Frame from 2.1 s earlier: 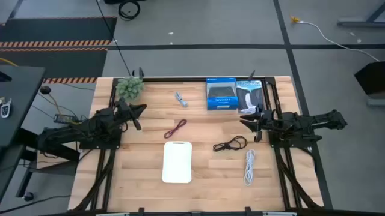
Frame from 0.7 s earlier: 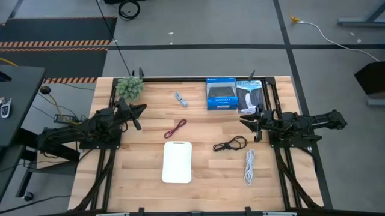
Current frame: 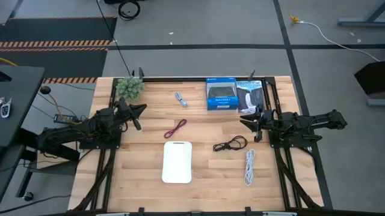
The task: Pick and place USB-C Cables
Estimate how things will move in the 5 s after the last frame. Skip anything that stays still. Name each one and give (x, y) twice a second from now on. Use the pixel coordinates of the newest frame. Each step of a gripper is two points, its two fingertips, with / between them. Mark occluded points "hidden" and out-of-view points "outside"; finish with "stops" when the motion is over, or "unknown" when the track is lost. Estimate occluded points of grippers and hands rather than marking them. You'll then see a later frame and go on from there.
right gripper: (240, 116)/(239, 121) (240, 116)/(239, 121) (240, 116)/(239, 121) (241, 112)/(241, 115) (250, 103)/(249, 106) (259, 91)/(257, 93) (253, 91)/(251, 93) (238, 97)/(237, 101) (227, 119)/(226, 123) (228, 134)/(229, 140) (229, 139)/(230, 148)

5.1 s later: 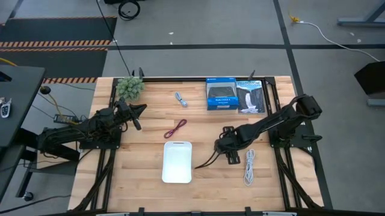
black coiled cable: (230, 144) (233, 146) (224, 147) (202, 134) (178, 118) (168, 104) (167, 99) (168, 106) (174, 120) (178, 134) (175, 144)
right gripper: (229, 140)/(230, 150) (230, 144)/(231, 149) (221, 145)/(221, 147) (198, 130)/(198, 132) (171, 111)/(172, 113) (164, 97)/(164, 99) (164, 92)/(164, 94) (164, 98)/(164, 101) (171, 113)/(171, 115) (176, 127)/(176, 129) (174, 137)/(174, 139)

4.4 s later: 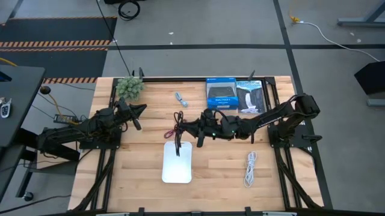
black coiled cable: (179, 132) (175, 142) (172, 151) (171, 157) (173, 157) (176, 158) (181, 158) (186, 159) (188, 158) (188, 157) (188, 154)
white rectangular tray: (177, 162) (177, 162) (178, 161) (180, 159) (184, 157) (186, 157) (189, 156) (193, 155) (194, 153) (193, 151) (193, 148)
right gripper: (177, 125)/(177, 127) (174, 135)/(174, 137) (171, 145)/(171, 147) (170, 150)/(170, 152) (171, 151)/(171, 152) (172, 152)/(172, 154) (174, 152)/(175, 154) (176, 152)/(177, 154) stops

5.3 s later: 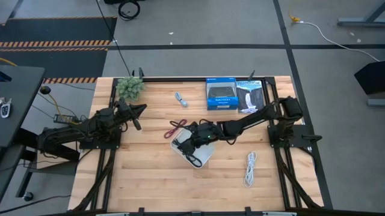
white coiled cable: (250, 169) (250, 169) (250, 169) (250, 169) (250, 169) (247, 172) (219, 162) (197, 147) (195, 146) (197, 149) (198, 148)
right gripper: (177, 147)/(183, 154) (212, 150)/(217, 157) (238, 158)/(244, 166) (246, 169)/(254, 175) (247, 170)/(252, 174) (245, 171)/(248, 173) (220, 160)/(222, 162) (198, 145)/(199, 147) (197, 143)/(196, 146) (199, 144)/(197, 147) (202, 138)/(199, 142)

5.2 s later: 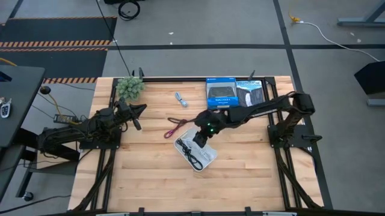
small light blue cable: (181, 100) (181, 100) (181, 100) (181, 100) (181, 100) hidden hidden (178, 100) (174, 97) (182, 122) (199, 145)
right gripper: (203, 135)/(199, 140) (193, 113)/(190, 119) (186, 96)/(182, 102) (185, 97)/(181, 103) (184, 98)/(180, 104) (184, 101)/(182, 105) (183, 102)/(182, 104) (182, 101)/(181, 103) (180, 100)/(179, 101) (186, 124)/(185, 125) (202, 145)/(201, 147)

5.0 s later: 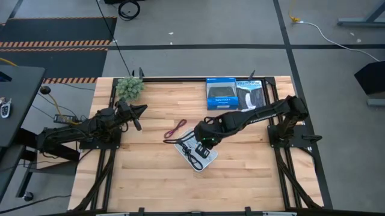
right gripper: (202, 145)/(201, 147) (205, 147)/(202, 150) (203, 138)/(199, 143) (195, 125)/(192, 130) (189, 117)/(187, 123) (188, 120)/(187, 126) (187, 120)/(186, 126) (178, 117)/(176, 123) (176, 120)/(174, 126) (179, 120)/(181, 126) (181, 119)/(184, 124)

